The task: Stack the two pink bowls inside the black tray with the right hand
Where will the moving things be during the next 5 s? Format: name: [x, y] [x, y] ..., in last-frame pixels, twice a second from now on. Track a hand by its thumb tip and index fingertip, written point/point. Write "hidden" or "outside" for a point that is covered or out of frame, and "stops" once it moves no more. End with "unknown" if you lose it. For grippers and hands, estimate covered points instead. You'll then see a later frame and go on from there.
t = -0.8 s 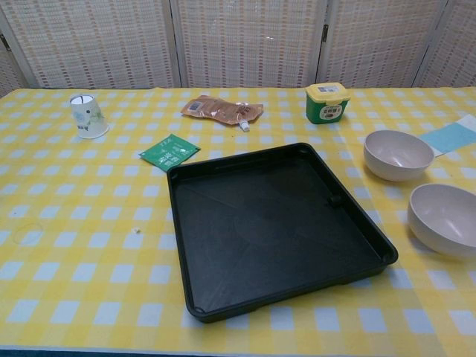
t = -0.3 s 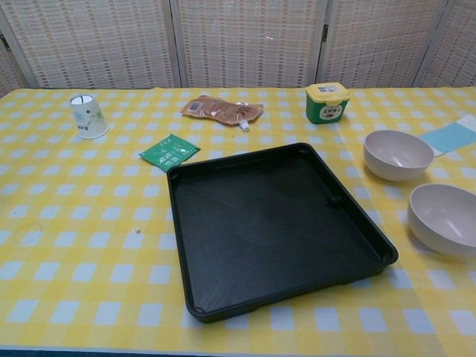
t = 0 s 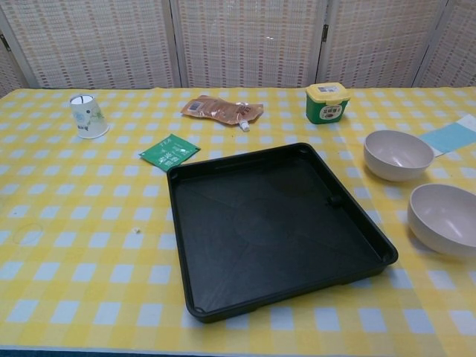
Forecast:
pink bowl: [448, 220] [448, 220] [444, 215] [433, 192] [386, 168] [307, 177] [275, 197] [272, 201] stops
right robot hand: outside outside [473, 242]/[472, 227] [465, 222]/[462, 213] [419, 193]/[415, 183] [338, 198]/[332, 189] [307, 218]/[295, 208] [333, 198]/[300, 165] [408, 168]/[375, 136] [440, 165]/[418, 147] [423, 173]/[409, 160]

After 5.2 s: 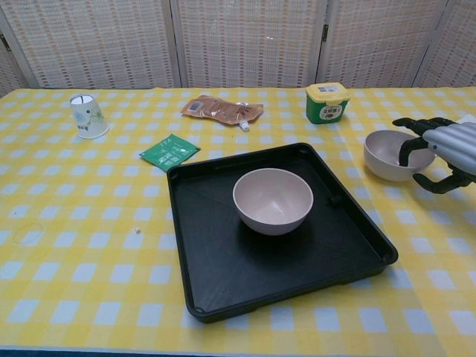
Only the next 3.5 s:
pink bowl: [399, 155] [386, 155] [341, 133] [287, 156] [261, 180] [267, 189] [270, 194] [268, 194]
right robot hand: [414, 176]/[403, 165] [408, 162]/[403, 152] [372, 142]/[366, 133] [335, 186]/[315, 157] [295, 192]/[288, 184] [302, 203]/[292, 193] [320, 215]/[295, 194] [344, 219]/[314, 187]

